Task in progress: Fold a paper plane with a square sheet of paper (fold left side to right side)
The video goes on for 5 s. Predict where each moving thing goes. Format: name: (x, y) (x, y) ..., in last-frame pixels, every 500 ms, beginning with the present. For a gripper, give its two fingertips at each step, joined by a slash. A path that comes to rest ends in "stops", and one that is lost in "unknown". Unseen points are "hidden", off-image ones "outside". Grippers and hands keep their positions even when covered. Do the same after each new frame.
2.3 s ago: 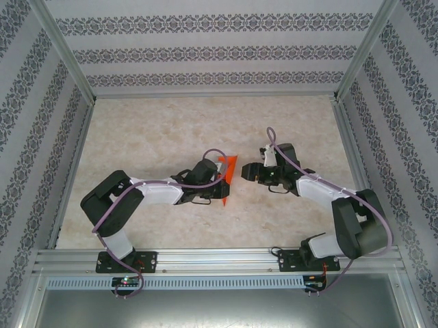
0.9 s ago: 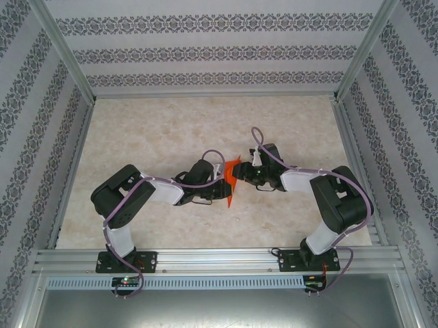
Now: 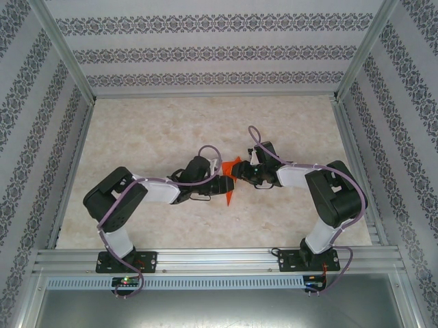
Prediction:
robot's right gripper: (232, 173)/(240, 177) (232, 174)/(240, 177) (232, 172)/(241, 176) (231, 159)/(243, 167) (228, 159)/(239, 166) (226, 159)/(238, 167) (225, 161)/(238, 167) (225, 161)/(238, 167) (232, 155)/(244, 161) (232, 171)/(233, 171) (233, 174)/(234, 174)

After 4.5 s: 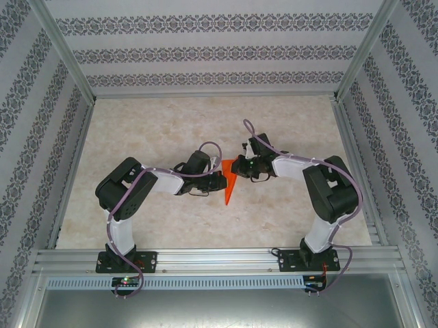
robot's left gripper: (227, 185)/(227, 185) (227, 185)/(228, 185) (227, 185)/(228, 185) (225, 178)/(229, 177) (232, 191)/(234, 191) (233, 195)/(235, 194) (233, 197)/(235, 197) stops

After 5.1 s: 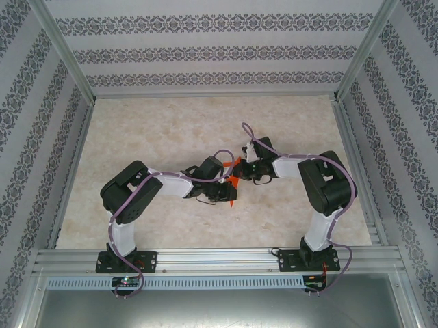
robot's left gripper: (236, 199)/(237, 199) (237, 198)/(238, 198) (237, 196)/(239, 196) (237, 196)/(239, 196) (237, 196)/(239, 196) (237, 196)/(239, 196) (237, 194)/(240, 194) (235, 201)/(238, 200) (235, 202)/(238, 201) (231, 206)/(233, 205) (239, 191)/(242, 190)
robot's right gripper: (234, 174)/(234, 174) (235, 171)/(235, 172) (240, 164)/(240, 164) (245, 157)/(245, 157) (255, 147)/(255, 147) (238, 169)/(238, 169) stops

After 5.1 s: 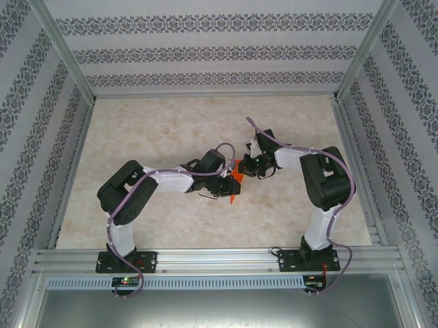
orange folded paper plane: (235, 175) (236, 174) (235, 174) (235, 175) (237, 174) (239, 173) (241, 172) (240, 173) (240, 174) (239, 170) (222, 169)
robot's left gripper: (238, 193)/(241, 193) (235, 197)/(237, 196) (235, 197)/(237, 196) (235, 197)/(237, 196) (235, 197)/(237, 196) (235, 197)/(237, 196) (235, 197)/(238, 196) (227, 172)/(238, 173) (205, 165)/(220, 165) (202, 165)/(218, 166) (189, 155)/(207, 154)
robot's right gripper: (239, 172)/(239, 173) (240, 168)/(241, 168) (233, 182)/(233, 182) (233, 185)/(233, 185) (236, 181)/(236, 181) (242, 174)/(242, 174) (256, 162)/(256, 162) (254, 155)/(264, 159) (237, 177)/(249, 178) (246, 174)/(246, 174) (233, 171)/(233, 171)

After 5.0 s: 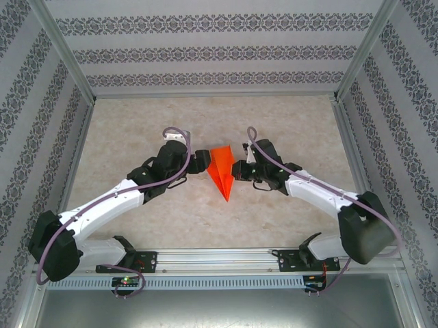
orange folded paper plane: (222, 169) (232, 179) (236, 183) (234, 183) (238, 156) (240, 140) stops
robot's left gripper: (189, 155)/(207, 154) (188, 157)/(206, 156) (187, 159)/(207, 158) (186, 160)/(207, 159) (183, 159)/(206, 159) (184, 153)/(207, 164) (186, 153)/(208, 166) (183, 152)/(206, 164) (144, 147)/(170, 147) (122, 160)/(148, 158) (127, 156)/(151, 157)
robot's right gripper: (233, 170)/(233, 170) (248, 182)/(256, 183) (235, 195)/(246, 195) (233, 196)/(242, 195) (239, 175)/(240, 175) (241, 146)/(242, 146) (240, 147)/(243, 147) (239, 149)/(247, 149) (264, 143)/(285, 143) (293, 154)/(317, 159) (284, 148)/(307, 149)

